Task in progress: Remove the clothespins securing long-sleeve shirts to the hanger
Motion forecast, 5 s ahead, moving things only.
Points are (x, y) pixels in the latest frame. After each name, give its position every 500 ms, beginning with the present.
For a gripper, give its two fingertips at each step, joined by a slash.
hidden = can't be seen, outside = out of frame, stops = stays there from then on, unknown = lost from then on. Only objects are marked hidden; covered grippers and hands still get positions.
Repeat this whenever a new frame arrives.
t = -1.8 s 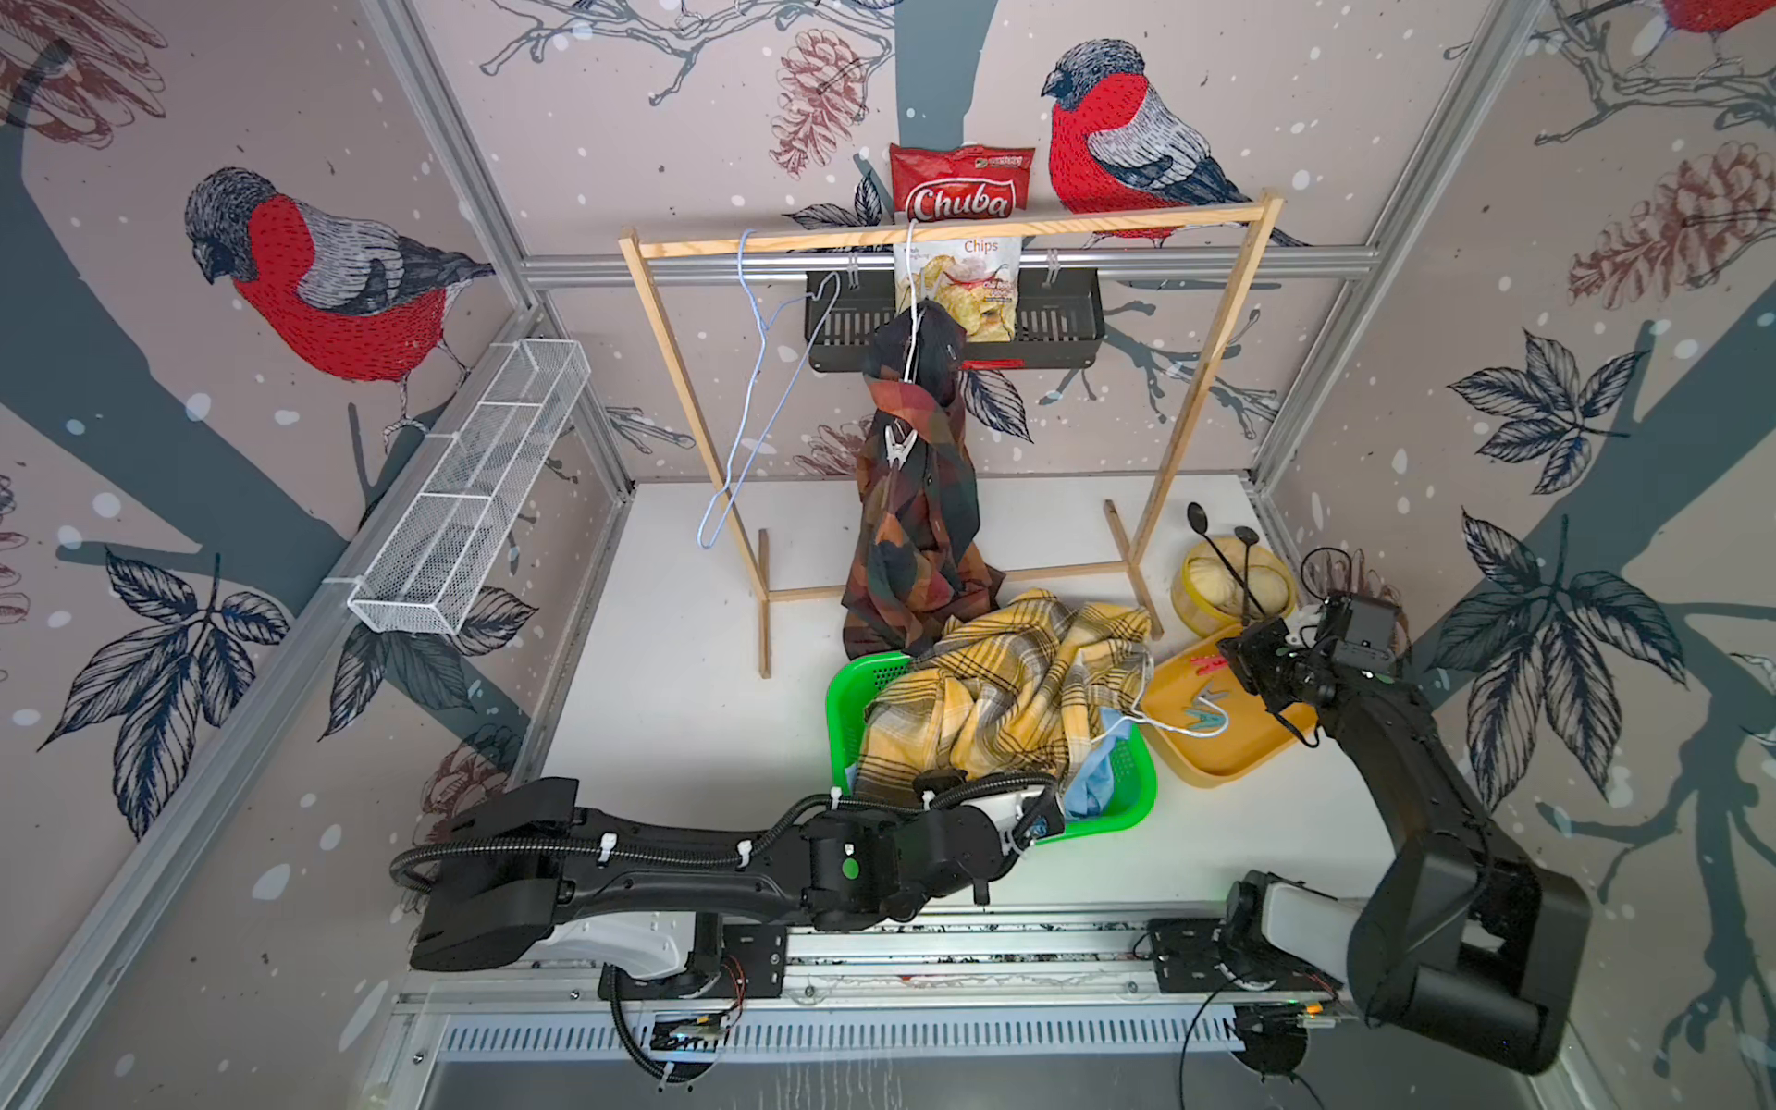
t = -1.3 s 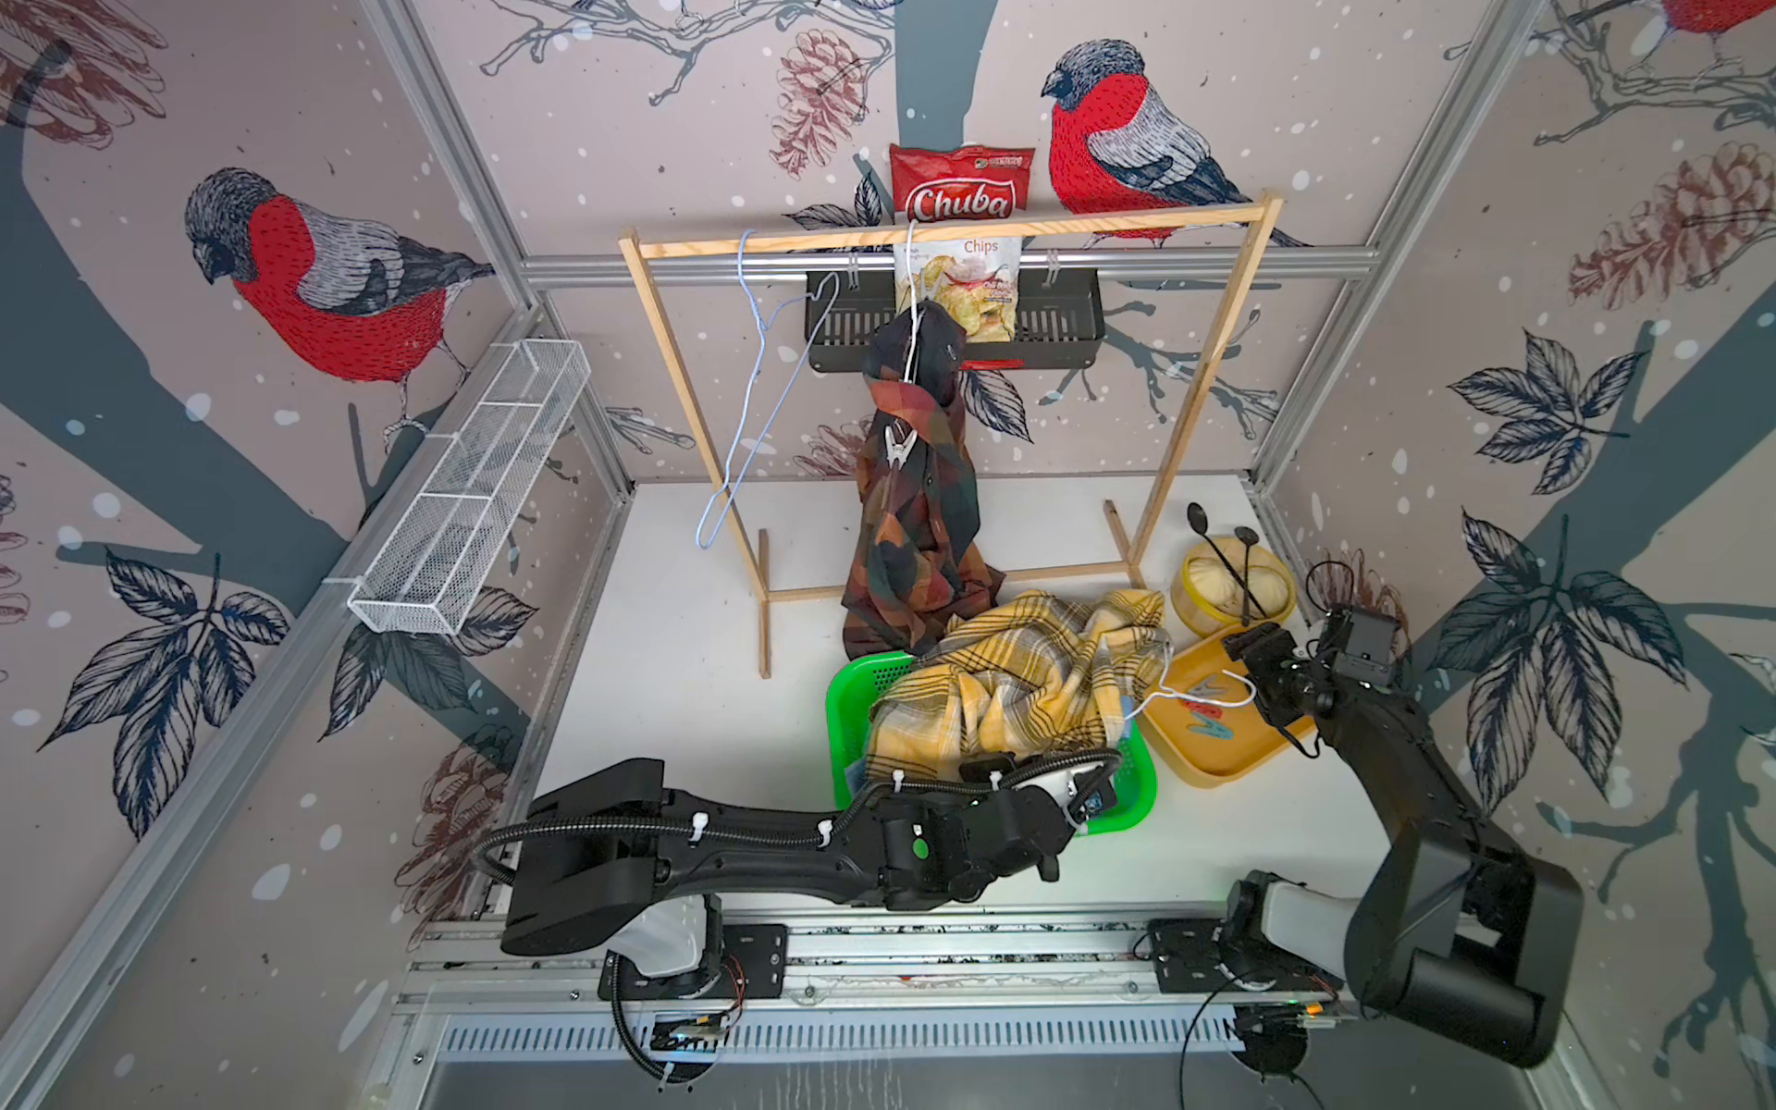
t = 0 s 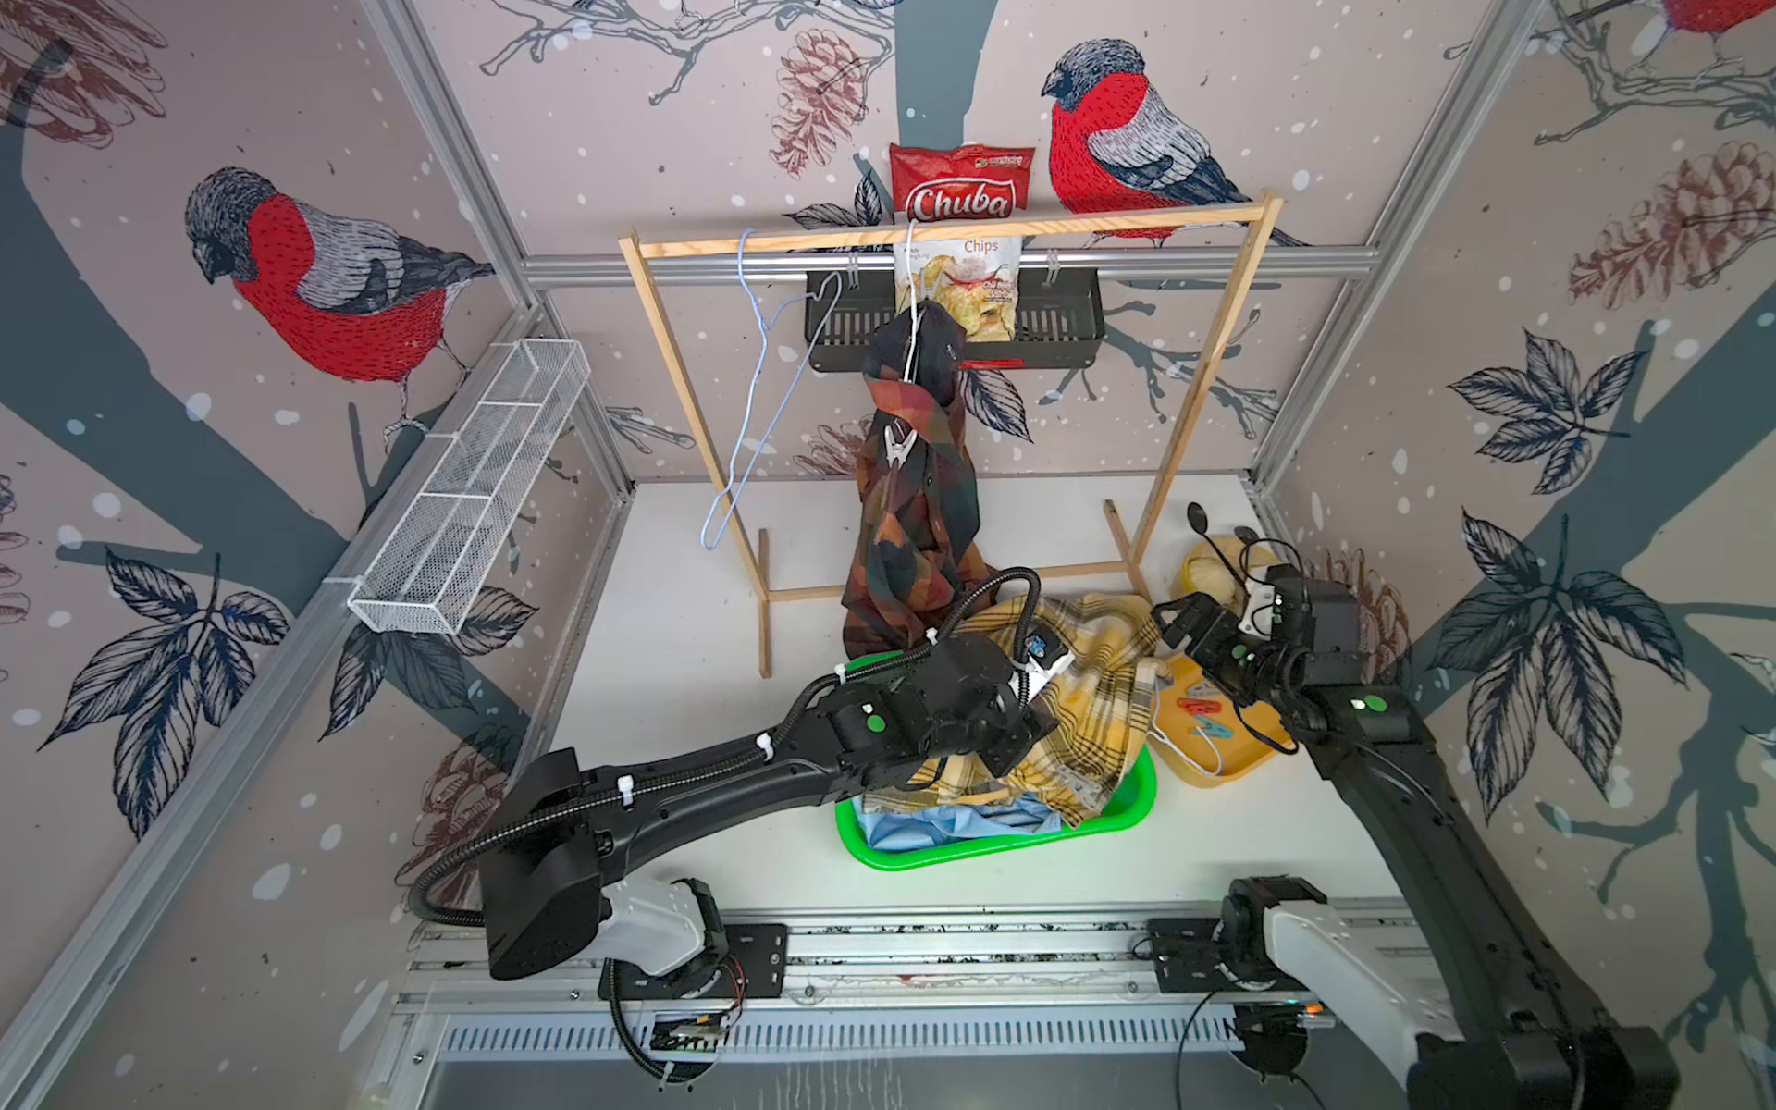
gray clothespin: (1071, 780) (1064, 754) (1047, 718) (1035, 708) stops
white wire hanger: (1118, 713) (1114, 699) (1102, 683) (1092, 678) stops
robot's left gripper: (1032, 695)/(1054, 723) (1055, 709)/(1058, 711) (1023, 629)/(1026, 631) (1019, 634)/(1021, 636) stops
robot's right gripper: (1155, 610)/(1200, 651) (1128, 649)/(1176, 688) (1089, 652)/(1135, 684) (1035, 690)/(1065, 715) (1020, 694)/(1043, 714) (1025, 687)/(1051, 707) (1020, 695)/(1048, 714) (1011, 715)/(1034, 735) (1016, 706)/(1027, 726) (1021, 717)/(1027, 733) (1024, 721)/(1029, 733)

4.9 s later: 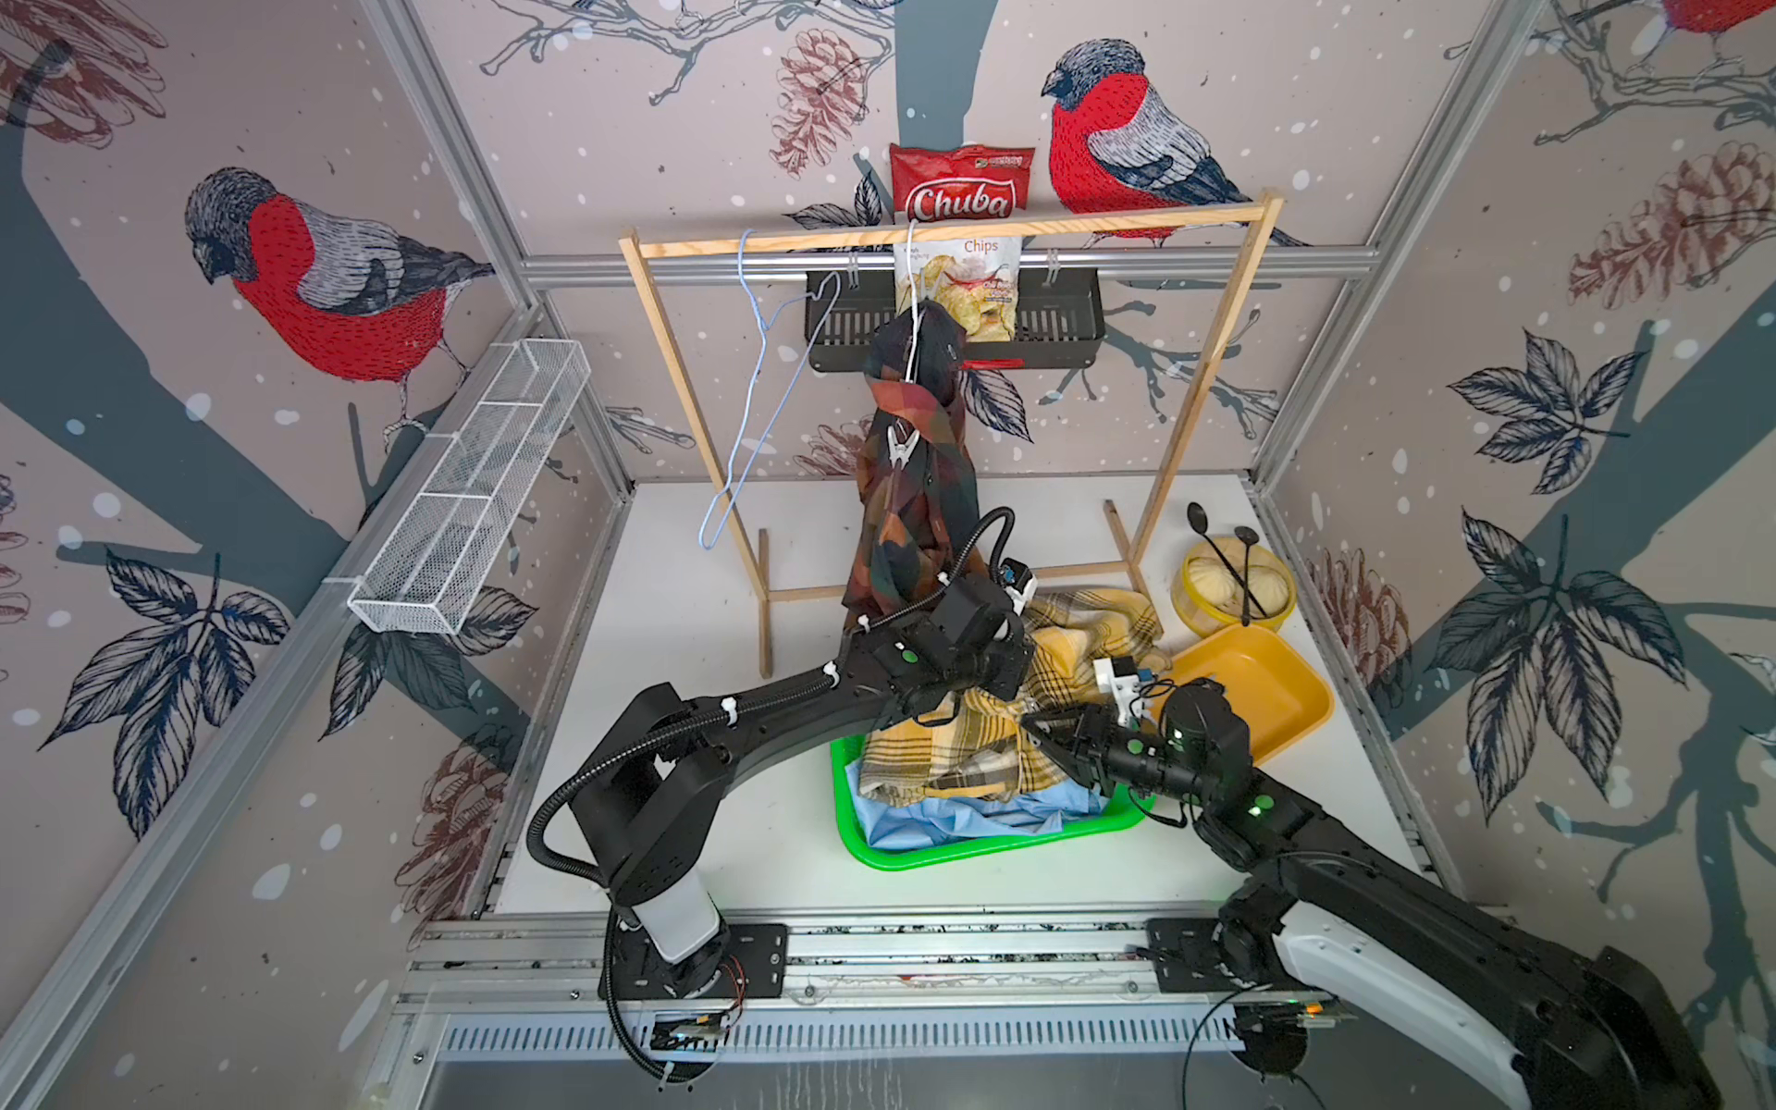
robot's right gripper: (1024, 720)/(1029, 733) (1025, 724)/(1028, 733) (1025, 730)/(1029, 738) (1028, 738)/(1033, 746) (1048, 743)/(1052, 749) (1053, 758)/(1055, 759) (1055, 718)/(1061, 734) (1041, 743)/(1049, 767) (1041, 727)/(1044, 750) stops

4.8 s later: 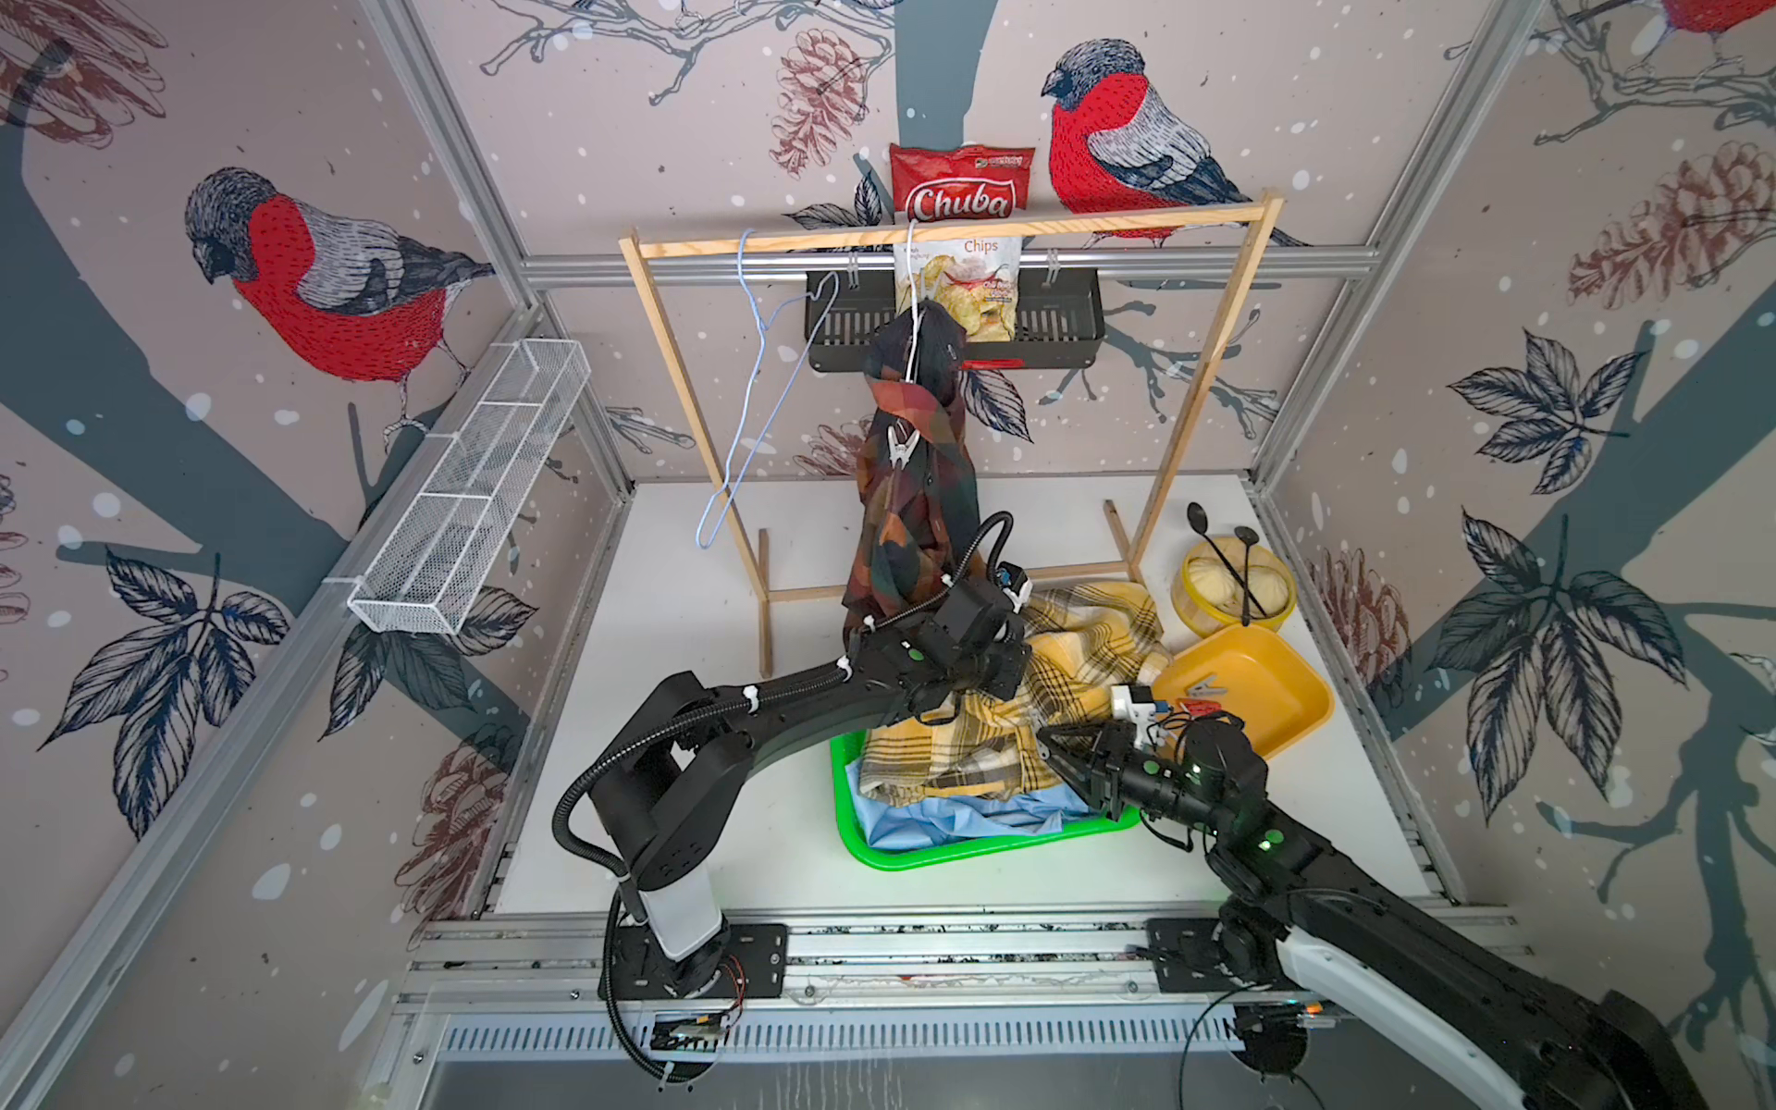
gray clothespin: (1038, 721) (1038, 721) (1039, 725) (1046, 729) (1054, 728) (1070, 725) (1123, 697) (1227, 648) (1215, 684) stops
robot's left gripper: (1016, 650)/(1018, 651) (1016, 651)/(1018, 652) (1016, 652)/(1018, 653) (1016, 654)/(1018, 654) (1014, 654)/(1016, 654) (1014, 654)/(1015, 655) (1010, 647)/(1012, 647) (980, 645)/(982, 646) (968, 650)/(970, 651) (944, 621)/(971, 635) (1020, 685)/(1054, 743)
robot's right gripper: (1039, 734)/(1040, 749) (1039, 732)/(1039, 741) (1043, 737)/(1043, 745) (1050, 746)/(1051, 752) (1068, 743)/(1068, 747) (1082, 733)/(1082, 737) (1122, 699)/(1123, 703) (1238, 675)/(1239, 679) (1226, 704)/(1238, 742) (1203, 653)/(1230, 698) (1180, 649)/(1210, 693)

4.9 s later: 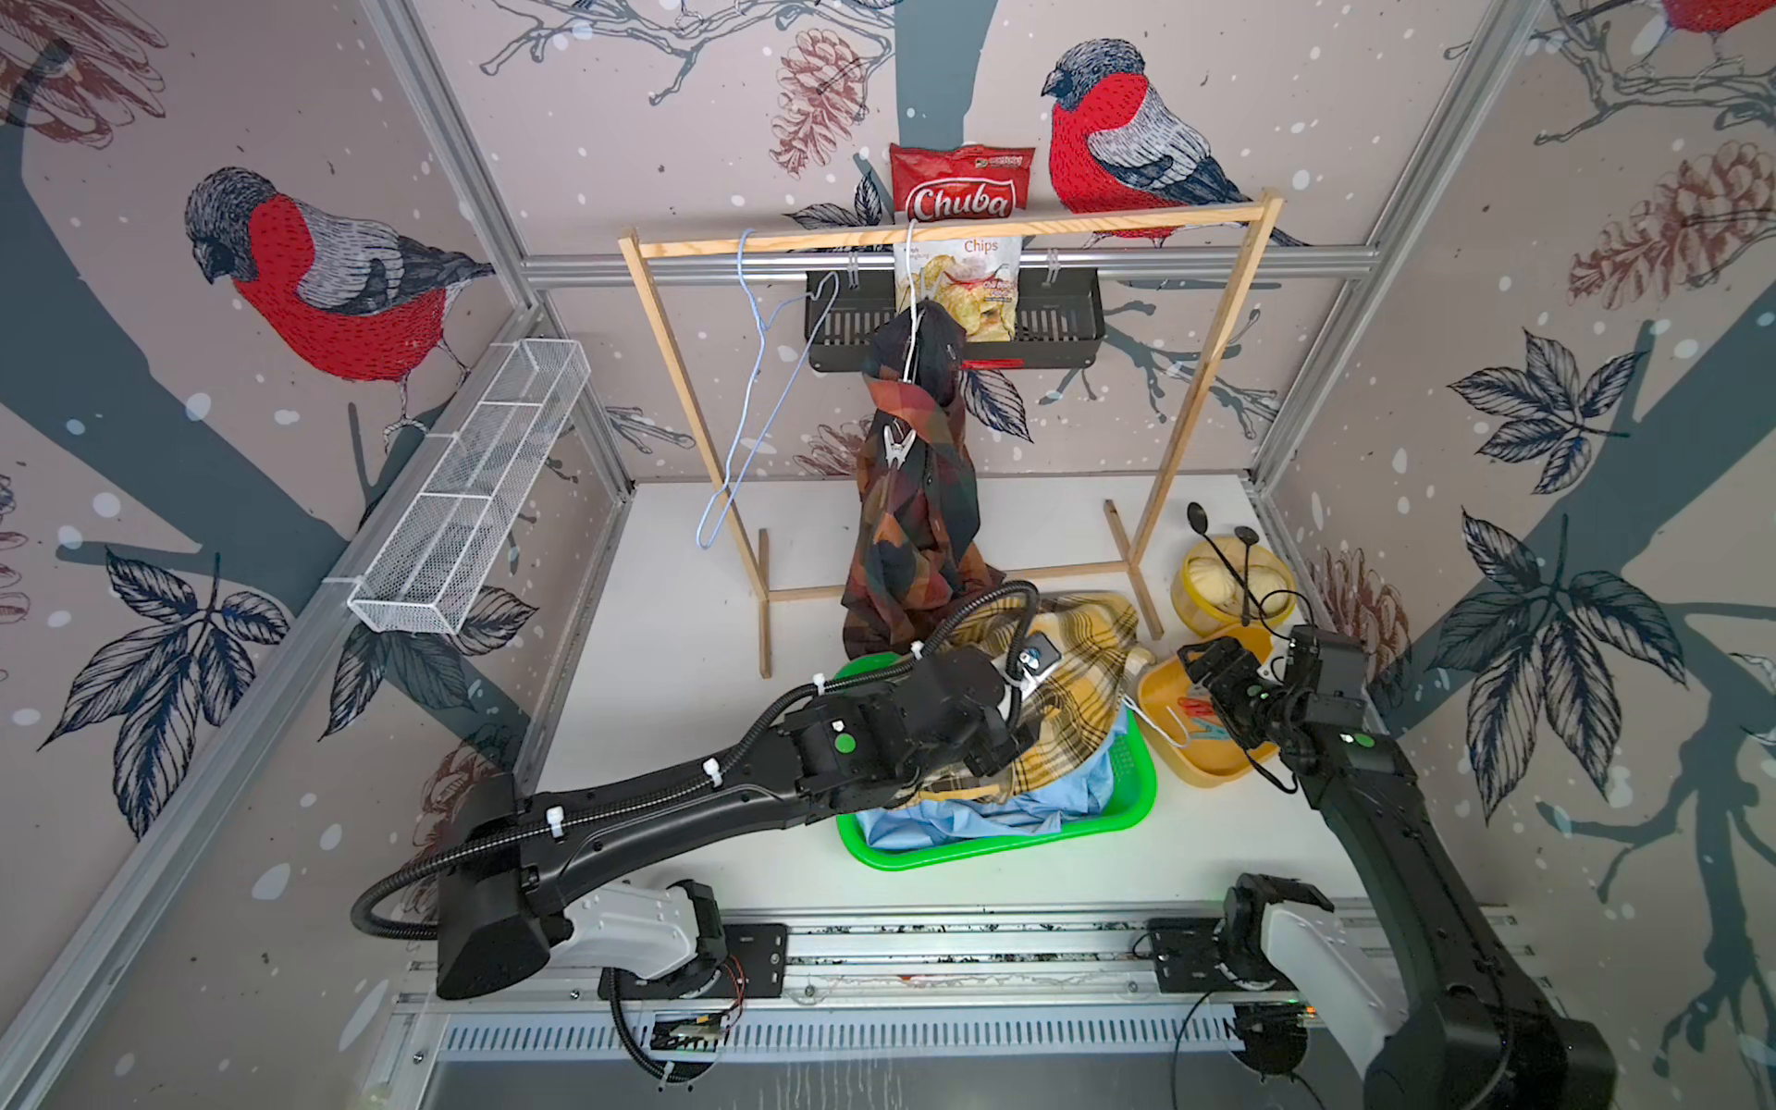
white wire hanger: (1085, 685) (1085, 684) (1076, 684) (1052, 684) (1035, 683) (1035, 683) (1035, 683) (1035, 680) (1028, 675) (1018, 669) (1025, 618)
robot's left gripper: (1000, 664)/(1038, 715) (1043, 690)/(1060, 722) (1013, 661)/(1015, 663) (962, 629)/(963, 630) (956, 633)/(958, 634) (957, 637)/(959, 638) (959, 637)/(960, 638) (959, 636)/(961, 637) (944, 623)/(946, 624) (902, 593)/(904, 594) (878, 581)/(880, 582)
robot's right gripper: (1181, 651)/(1211, 695) (1175, 647)/(1205, 689) (1125, 628)/(1168, 661) (1097, 640)/(1142, 658) (1046, 729)/(1072, 737) (1087, 705)/(1118, 725) (1092, 701)/(1123, 722) (1078, 720)/(1105, 732) (1084, 720)/(1088, 722) stops

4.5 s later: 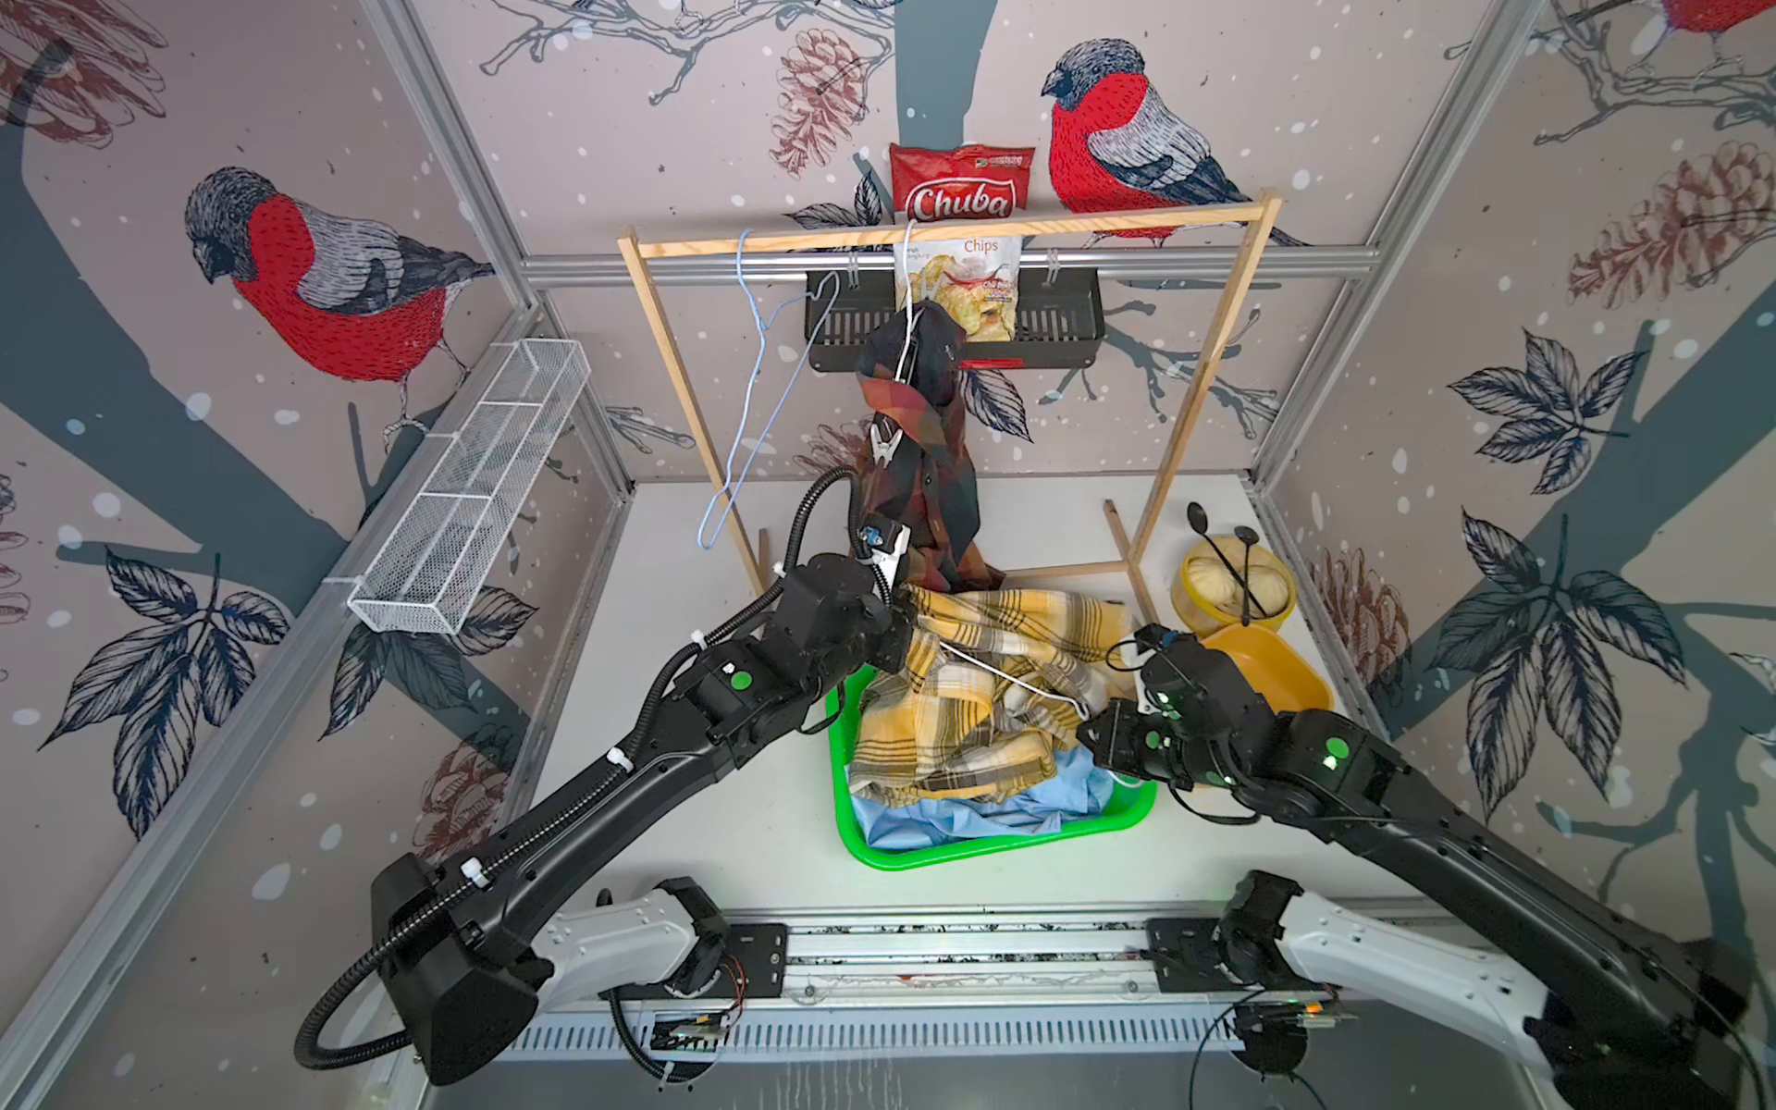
white wire hanger: (1018, 669) (1025, 618) (1031, 566) (1044, 503) (1058, 472) (1066, 526) (1073, 574) (1076, 599) (1078, 609) (1081, 612) (1100, 594)
robot's left gripper: (902, 593)/(904, 594) (878, 581)/(880, 582) (898, 612)/(900, 612) (922, 703)/(923, 704) (935, 804)/(936, 805) (914, 692)/(964, 736) (922, 607)/(956, 659) (979, 585)/(985, 630) (991, 559)/(995, 598) (1002, 568)/(1002, 580) (1002, 577)/(1002, 579)
robot's right gripper: (1079, 732)/(1083, 733) (1078, 728)/(1081, 729) (1056, 686)/(1058, 687) (1056, 578)/(1056, 578) (1084, 565)/(1086, 567) (1102, 605)/(1105, 607) (1120, 658)/(1124, 660) (1128, 683)/(1132, 684) (1132, 695)/(1136, 696) (1131, 700)/(1135, 701) (1109, 680)/(1153, 691)

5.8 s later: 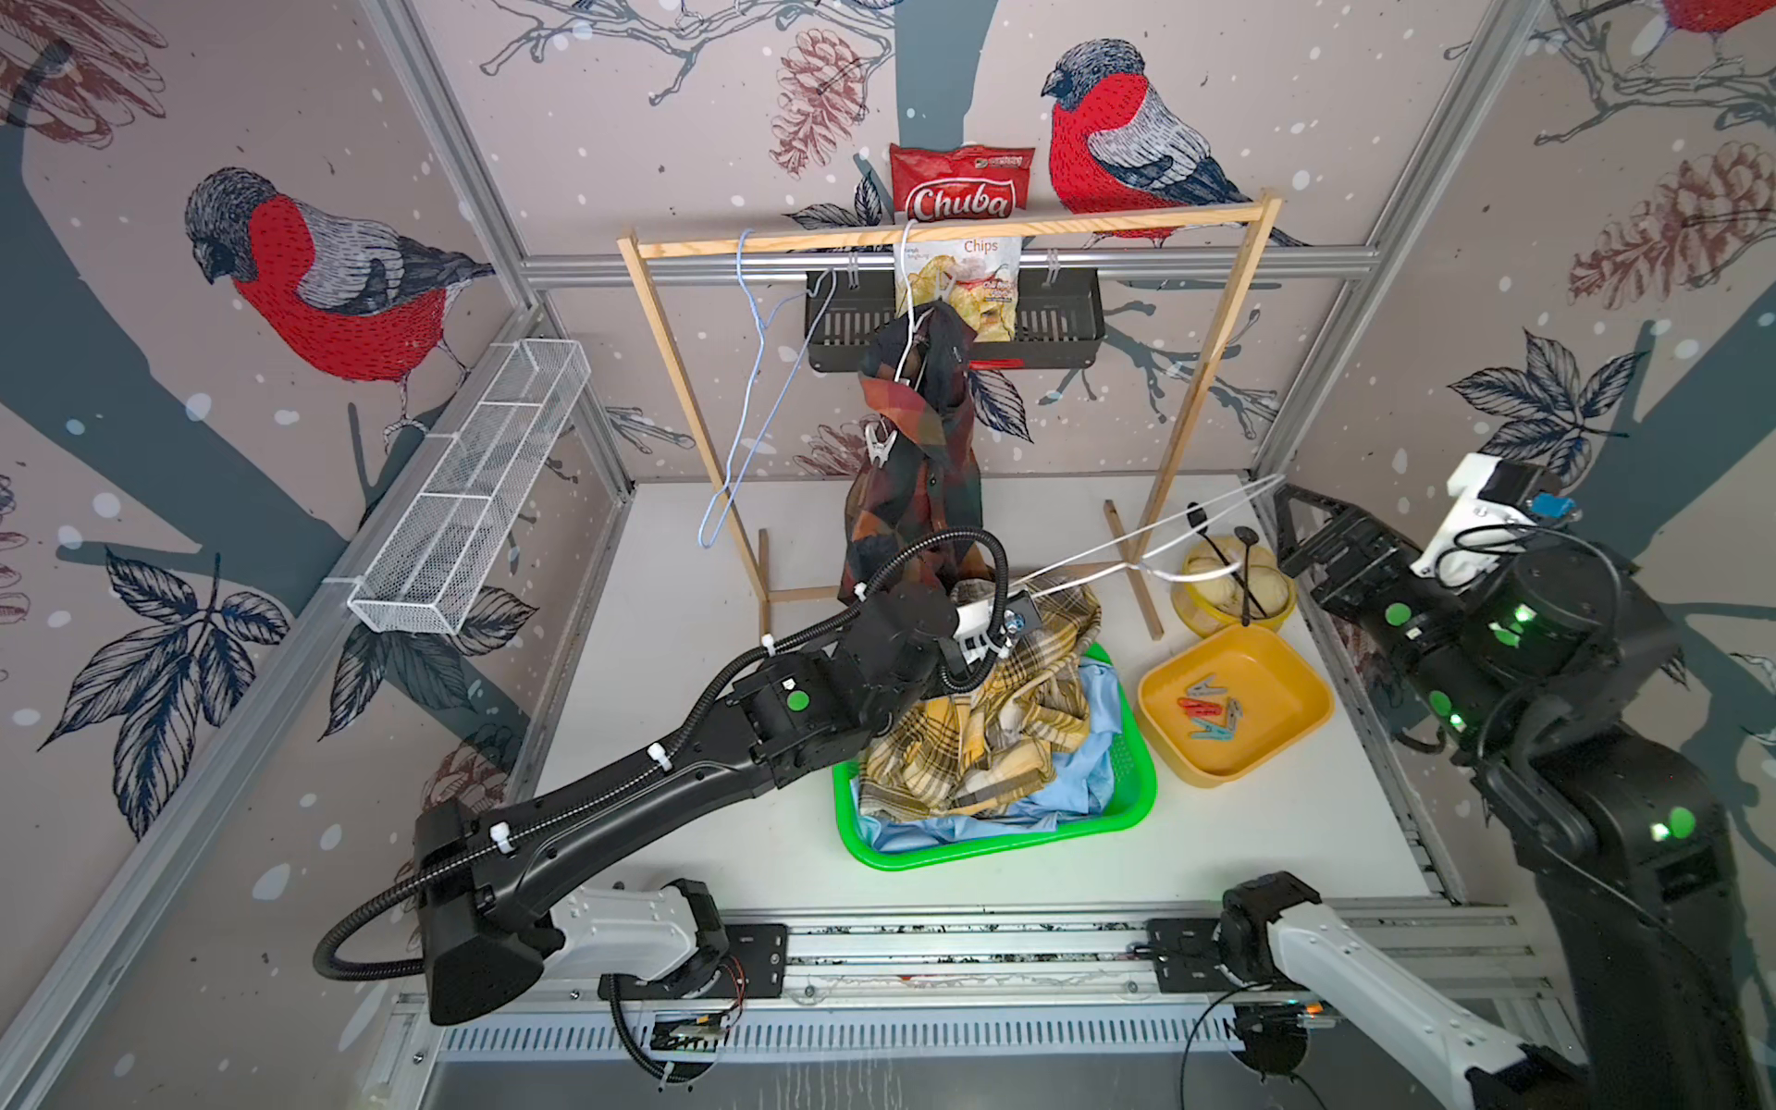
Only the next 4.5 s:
yellow plaid shirt: (980, 699) (980, 699) (980, 699) (980, 699) (979, 700) (978, 701) (977, 702) (973, 711) (968, 726) (963, 738)
white wire hanger: (1143, 544) (1113, 375) (1066, 312) (1065, 312) (1064, 334) (1054, 351) (1045, 368) (1036, 368) (1028, 358) (1021, 350)
robot's left gripper: (967, 601)/(968, 603) (988, 538)/(990, 540) (1001, 479)/(1003, 479) (1015, 474)/(1017, 474) (1000, 498)/(1028, 505) (946, 495)/(1016, 525) (871, 605)/(935, 642) (841, 627)/(908, 653) (842, 640)/(906, 662) (890, 700)/(945, 727)
robot's right gripper: (1277, 489)/(1344, 530) (1252, 508)/(1313, 552) (1225, 529)/(1284, 568) (1204, 539)/(1262, 577) (1151, 559)/(1208, 593) (1095, 569)/(1149, 600) (1031, 583)/(1064, 604) (998, 585)/(999, 585) (993, 686)/(995, 686) (978, 738)/(980, 738)

